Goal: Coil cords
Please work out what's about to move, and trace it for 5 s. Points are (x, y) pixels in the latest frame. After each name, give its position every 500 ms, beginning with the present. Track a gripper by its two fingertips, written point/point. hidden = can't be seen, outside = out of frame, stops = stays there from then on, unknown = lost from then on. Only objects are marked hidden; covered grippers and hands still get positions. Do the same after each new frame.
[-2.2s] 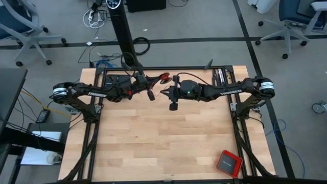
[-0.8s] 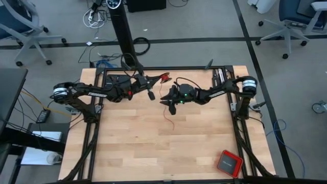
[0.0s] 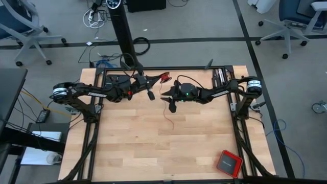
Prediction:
thin red wire: (165, 107) (166, 106) (169, 99) (174, 87) (169, 90) (160, 93) (163, 94) (170, 85) (167, 87) (159, 96) (159, 95)
robot's right gripper: (161, 98)/(162, 95) (160, 95)/(161, 93) (167, 89)/(167, 88) (177, 76)/(177, 76) (170, 80)/(170, 80) (156, 87)/(156, 87) (162, 85)/(162, 85) (175, 79)/(176, 78) (178, 88)/(179, 86) (171, 95)/(172, 91) (164, 104)/(164, 100)

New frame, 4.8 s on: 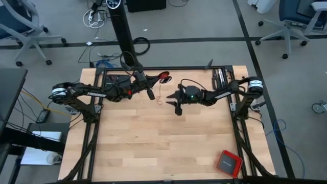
thin red wire: (159, 96) (159, 95) (159, 95) (160, 94) (169, 88) (176, 80) (180, 74) (173, 75) (162, 76) (157, 76) (155, 75)
robot's right gripper: (166, 102)/(167, 97) (160, 104)/(161, 100) (161, 103)/(161, 100) (161, 102)/(161, 101) (170, 92)/(170, 92) (188, 75)/(188, 75) (193, 63)/(193, 63) (172, 67)/(172, 67) (159, 71)/(159, 71) (152, 75)/(152, 75) (154, 73)/(154, 73)

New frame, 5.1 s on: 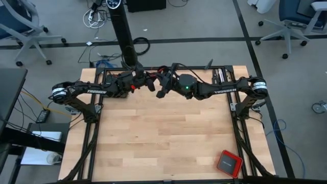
black spool of red wire: (163, 72) (164, 73) (164, 73) (163, 73) (164, 75) (163, 81) (161, 87) (163, 94) (165, 93) stops
thin red wire: (155, 75) (154, 78) (158, 83) (166, 85) (173, 76) (168, 81) (163, 86) (156, 101) (156, 104) stops
robot's left gripper: (160, 73)/(160, 73) (162, 75)/(162, 75) (161, 73)/(161, 73) (160, 73)/(160, 73) (160, 75)/(160, 75) (160, 76)/(160, 76) (159, 85)/(159, 85) (159, 94)/(159, 94) (162, 92)/(162, 92) stops
robot's right gripper: (154, 73)/(154, 73) (155, 80)/(155, 80) (161, 85)/(161, 85) (171, 86)/(171, 86) (179, 71)/(179, 71) (173, 71)/(174, 71) (177, 80)/(179, 75) (171, 101)/(172, 98) (169, 104)/(170, 101) (166, 107)/(166, 104) (166, 107)/(166, 104)

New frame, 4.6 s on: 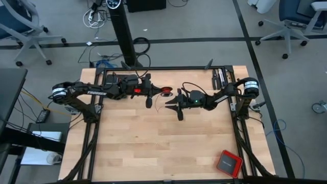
thin red wire: (157, 105) (157, 105) (157, 105) (157, 105) (158, 104) (158, 104) (158, 105) (158, 105) (158, 104) (167, 97) (174, 88)
robot's right gripper: (165, 107)/(165, 103) (165, 106)/(166, 103) (164, 109)/(164, 106) (164, 109)/(164, 106) (164, 109)/(164, 107) (164, 108)/(164, 106) (164, 108)/(164, 106) (164, 108)/(164, 106) (164, 106)/(164, 106) (169, 100)/(169, 100) (185, 83)/(185, 83)

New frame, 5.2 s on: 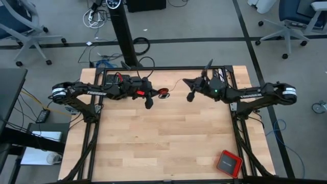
black spool of red wire: (163, 94) (163, 86) (162, 79) (163, 81) (164, 90) (166, 98) (167, 102) (168, 101) (169, 101) (170, 99) (171, 96)
thin red wire: (175, 85) (168, 84) (161, 82) (160, 86) (164, 94) (168, 102) (169, 106) (167, 107) (166, 109) (166, 109) (166, 106)
robot's left gripper: (160, 93)/(160, 93) (159, 87)/(159, 87) (159, 83)/(159, 83) (162, 76)/(162, 76) (160, 85)/(160, 85) (162, 96)/(162, 96) (163, 104)/(163, 104) (166, 107)/(166, 107) (165, 105)/(165, 105) (165, 97)/(165, 97) (167, 95)/(167, 96)
robot's right gripper: (184, 80)/(184, 80) (166, 79)/(166, 79) (158, 83)/(158, 83) (162, 85)/(162, 85) (170, 84)/(170, 84) (175, 97)/(175, 95) (174, 106)/(175, 105) (174, 115)/(174, 114) (172, 121)/(171, 120) (170, 114)/(170, 112) (172, 119)/(172, 116)

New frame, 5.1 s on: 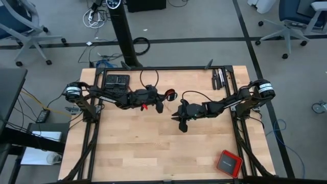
black spool of red wire: (171, 95) (174, 99) (176, 102) (176, 102) (176, 102) (175, 105) (174, 107) (171, 101) (169, 92) (167, 86) (167, 83)
thin red wire: (167, 106) (170, 109) (170, 112) (170, 112) (171, 112) (169, 115) (168, 117) (166, 111) (165, 103) (165, 98) (165, 95)
robot's left gripper: (167, 96)/(167, 96) (171, 100)/(171, 100) (173, 102)/(173, 102) (172, 101)/(172, 102) (172, 101)/(172, 101) (173, 103)/(173, 103) (170, 106)/(170, 106) (167, 105)/(167, 105) (164, 90)/(164, 90) (162, 85)/(162, 85) (162, 84)/(162, 84)
robot's right gripper: (172, 118)/(172, 116) (172, 119)/(173, 116) (172, 123)/(172, 120) (172, 126)/(171, 122) (172, 126)/(172, 122) (173, 126)/(173, 123) (173, 123)/(173, 120) (174, 120)/(174, 117) (168, 106)/(168, 104) (169, 106)/(170, 103) (169, 104)/(170, 101)

